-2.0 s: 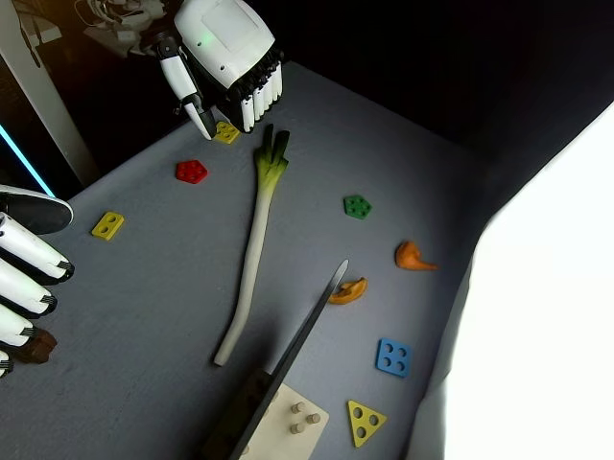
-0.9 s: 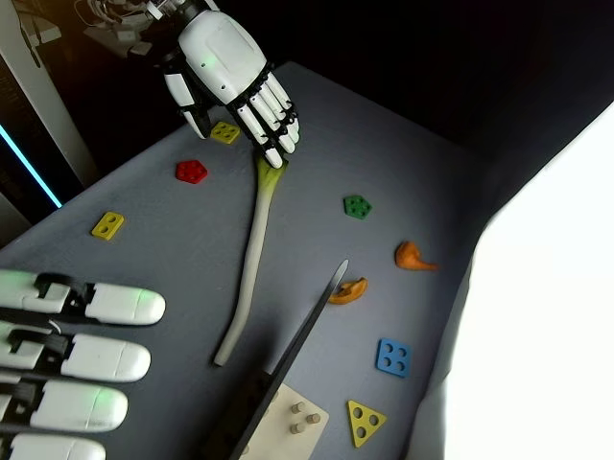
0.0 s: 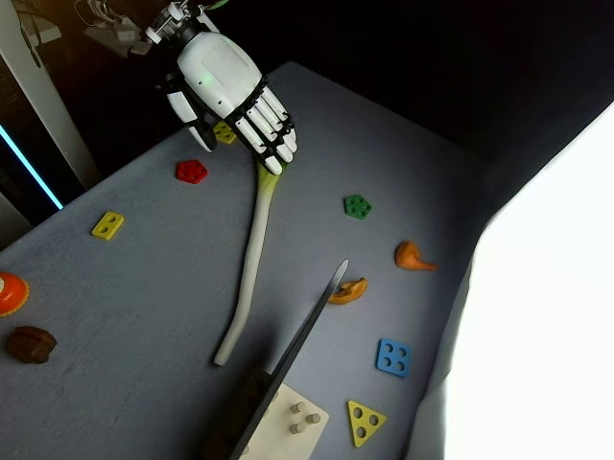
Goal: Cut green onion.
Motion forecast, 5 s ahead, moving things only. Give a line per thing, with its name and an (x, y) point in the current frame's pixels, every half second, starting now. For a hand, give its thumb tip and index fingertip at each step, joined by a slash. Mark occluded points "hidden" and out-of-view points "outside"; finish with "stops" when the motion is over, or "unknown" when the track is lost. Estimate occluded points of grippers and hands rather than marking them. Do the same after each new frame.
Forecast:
large kitchen knife: (259, 414) (259, 414) (259, 414) (259, 414) (259, 414) (259, 414) (253, 415) (248, 421) (239, 421) (229, 418) (225, 416)
wooden peg board: (265, 433) (265, 433) (265, 433) (265, 433) (265, 433) (265, 433) (265, 433) (265, 436) (260, 434) (254, 431) (252, 431)
right robot hand: (211, 150)/(278, 173) (201, 155)/(265, 177) (201, 157)/(266, 178) (200, 160)/(266, 180) (198, 164)/(266, 181) (198, 165)/(266, 181) (194, 167)/(260, 185) (186, 170)/(252, 190) (187, 173)/(252, 193) (190, 176)/(255, 195) (195, 178)/(259, 195)

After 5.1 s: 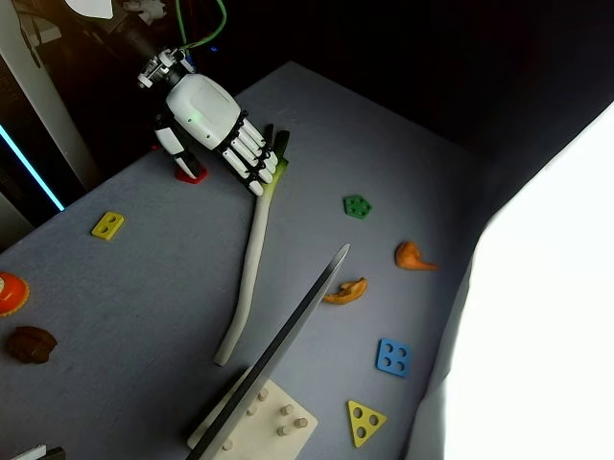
large kitchen knife: (226, 415) (235, 402) (199, 369) (202, 314) (216, 309) (228, 282) (229, 284) (229, 287) (219, 299) (206, 320) (201, 347)
left robot hand: (134, 458)/(192, 458) (132, 458)/(192, 458) (113, 458)/(173, 458) (132, 355)/(192, 386) (148, 343)/(198, 373) (165, 318)/(209, 345) (168, 319)/(211, 345) (170, 319)/(212, 346) (159, 332)/(202, 360) (141, 357)/(188, 388) (126, 387)/(178, 425)

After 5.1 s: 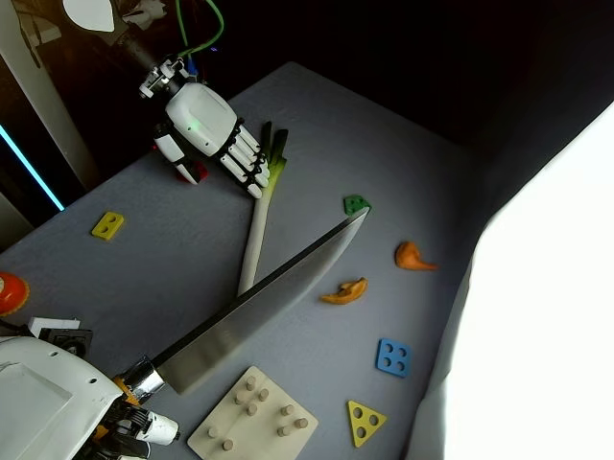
large kitchen knife: (200, 353) (201, 352) (201, 399) (201, 420) (221, 421) (216, 420) (219, 420) (241, 422) (252, 425) stops
wooden peg board: (252, 431) (252, 431) (252, 431) (252, 431) (252, 431) (252, 430) (255, 431) (264, 439) (271, 446) stops
left robot hand: (123, 393)/(177, 432) (132, 407)/(195, 437) (120, 458)/(182, 458) (123, 458)/(182, 458) (139, 458)/(197, 458) (139, 458)/(197, 458) (144, 458)/(202, 458) (157, 458)/(214, 458) (165, 458)/(221, 458) stops
right robot hand: (197, 184)/(259, 197) (197, 184)/(259, 197) (197, 185)/(260, 197) (200, 186)/(262, 199) (208, 182)/(272, 195) (211, 183)/(276, 203) (212, 184)/(276, 211) (216, 180)/(279, 210) (224, 175)/(286, 207) stops

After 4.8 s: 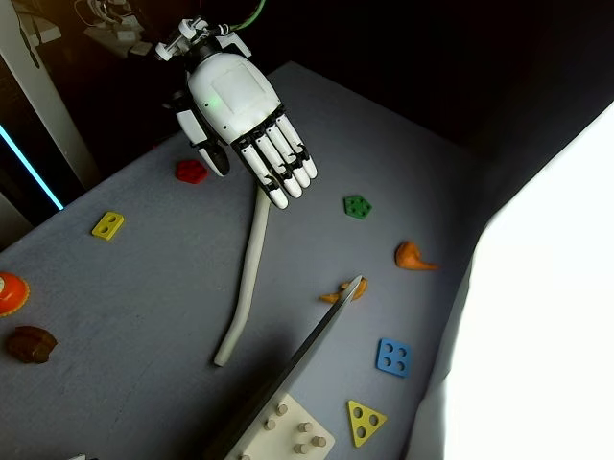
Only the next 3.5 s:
left robot hand: (163, 458)/(221, 458) outside outside outside (151, 425)/(134, 458) (132, 402)/(119, 448) (101, 363)/(93, 427) (70, 324)/(68, 407)
right robot hand: (224, 175)/(285, 208) (223, 176)/(286, 207) (223, 176)/(286, 207) (224, 175)/(286, 206) (224, 174)/(287, 206) (219, 175)/(277, 200) (210, 177)/(260, 191) (200, 179)/(243, 182)

